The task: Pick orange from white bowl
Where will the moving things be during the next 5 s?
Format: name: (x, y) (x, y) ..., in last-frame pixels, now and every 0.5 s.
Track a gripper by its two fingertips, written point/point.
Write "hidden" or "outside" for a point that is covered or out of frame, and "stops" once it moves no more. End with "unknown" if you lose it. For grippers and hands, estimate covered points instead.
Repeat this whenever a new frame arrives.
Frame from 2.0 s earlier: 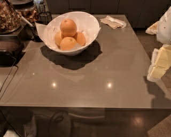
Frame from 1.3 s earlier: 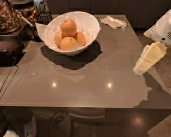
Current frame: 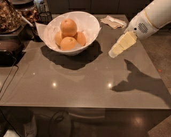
robot gripper: (111, 55)/(125, 32) (111, 55)/(125, 32) (105, 49)/(118, 27) (97, 43)/(108, 22) (90, 40)/(100, 20) (83, 38)/(92, 18) (78, 36)/(87, 17) (75, 34)/(83, 16) (71, 33)/(79, 15) (68, 33)/(75, 16) (63, 33)/(71, 16)

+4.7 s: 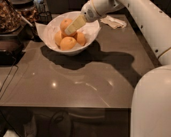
orange: (68, 28) (68, 28) (68, 28) (68, 28) (68, 28) (68, 28) (68, 25) (67, 22) (68, 21) (68, 21) (66, 20)
robot gripper: (67, 33)/(74, 16) (63, 33)/(70, 16) (61, 34)/(69, 17) (61, 34)/(67, 19) (62, 33)/(64, 24) (62, 33)/(64, 24) (62, 29)/(65, 21) (60, 27)/(63, 19) (61, 25)/(63, 18) (60, 24)/(64, 17) (58, 23)/(62, 17)

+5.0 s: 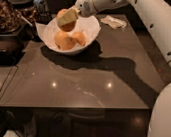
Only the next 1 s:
orange: (66, 20) (69, 22) (69, 26)
robot gripper: (58, 23)/(62, 17) (60, 25)/(64, 19) (59, 28)/(64, 22)

